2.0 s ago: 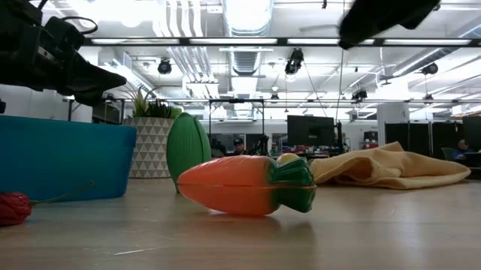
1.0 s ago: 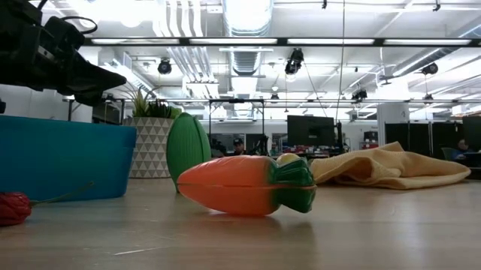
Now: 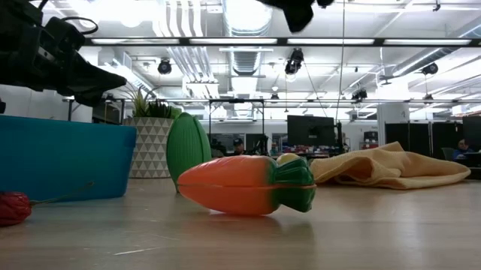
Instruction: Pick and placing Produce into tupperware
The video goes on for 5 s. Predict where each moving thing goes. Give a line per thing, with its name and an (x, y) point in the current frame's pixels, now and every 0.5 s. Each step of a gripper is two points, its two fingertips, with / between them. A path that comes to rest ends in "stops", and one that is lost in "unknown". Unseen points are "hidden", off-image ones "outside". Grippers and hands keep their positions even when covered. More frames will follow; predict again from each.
right gripper: (254, 0)/(256, 0) (251, 33)/(251, 38) (193, 43)/(195, 54) (113, 51)/(118, 67) (86, 81)/(93, 91) (96, 96)/(104, 104) (97, 97)/(104, 105) (94, 97)/(113, 111) (93, 96)/(113, 110) outside outside

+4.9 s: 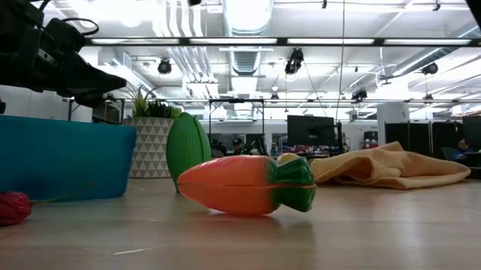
right gripper: outside outside (276, 26)/(280, 28) (290, 88)/(292, 91) (291, 129)/(296, 132) (292, 157)/(298, 159) (296, 164)/(302, 164) (299, 168)/(304, 167) (300, 170)/(305, 169) (300, 169)/(305, 169) (298, 165)/(303, 165)

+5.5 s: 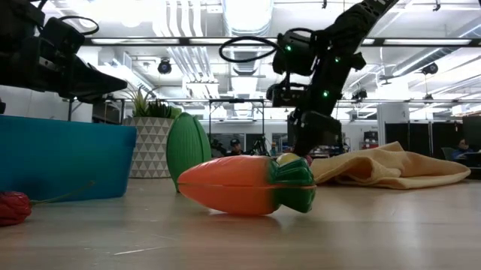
red strawberry: (303, 163) (290, 141) (272, 60) (265, 61) (191, 51) (124, 61) (103, 76) (103, 97) (107, 114) (108, 115) hidden
right gripper: (297, 160)/(301, 160) (277, 137)/(283, 137) (262, 48)/(267, 53) (257, 46)/(262, 51) (184, 31)/(190, 38) (112, 37)/(120, 45) (87, 51)/(96, 59) (87, 73)/(95, 80) (90, 91)/(99, 97) (90, 92)/(101, 98) (86, 92)/(105, 100)

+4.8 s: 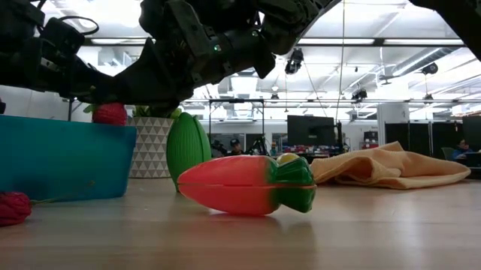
right gripper: (89, 92)/(101, 99) (85, 92)/(106, 101) (97, 46)/(106, 59) (189, 20)/(192, 26) (220, 118)/(226, 121) (218, 131)/(225, 134) (216, 145)/(224, 147) (222, 159)/(232, 160) (231, 172)/(242, 171) (231, 178)/(241, 177) (233, 179)/(240, 177)

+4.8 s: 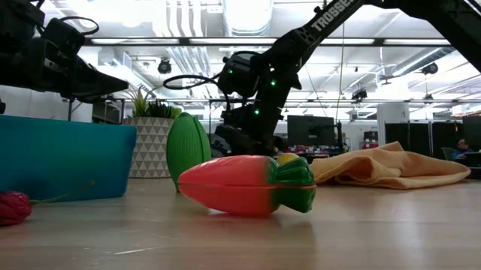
yellow fruit slice: hidden hidden hidden hidden (209, 99) (195, 63) (171, 56) (130, 62) (109, 79) (95, 89) (92, 88)
right gripper: (232, 179)/(240, 178) (234, 178)/(240, 176) (235, 176)/(240, 175) (225, 148)/(231, 148) (202, 98)/(207, 99) (188, 61)/(192, 63) (164, 52)/(169, 56) (122, 58)/(129, 61) (99, 77)/(107, 79) (84, 87)/(92, 89) (81, 85)/(89, 88)

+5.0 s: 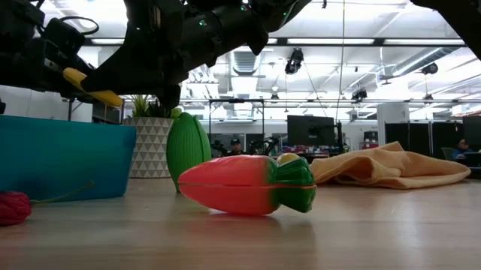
yellow fruit slice: (92, 88) (90, 100) hidden hidden hidden hidden hidden hidden hidden hidden hidden
right gripper: (81, 85)/(89, 88) (78, 97)/(88, 100) (74, 94)/(91, 105) (116, 28)/(124, 43) (187, 23)/(194, 42) (252, 74)/(272, 83) (265, 101)/(292, 108) (266, 121)/(298, 127) (268, 142)/(303, 148) (271, 159)/(306, 166) (269, 165)/(305, 172)

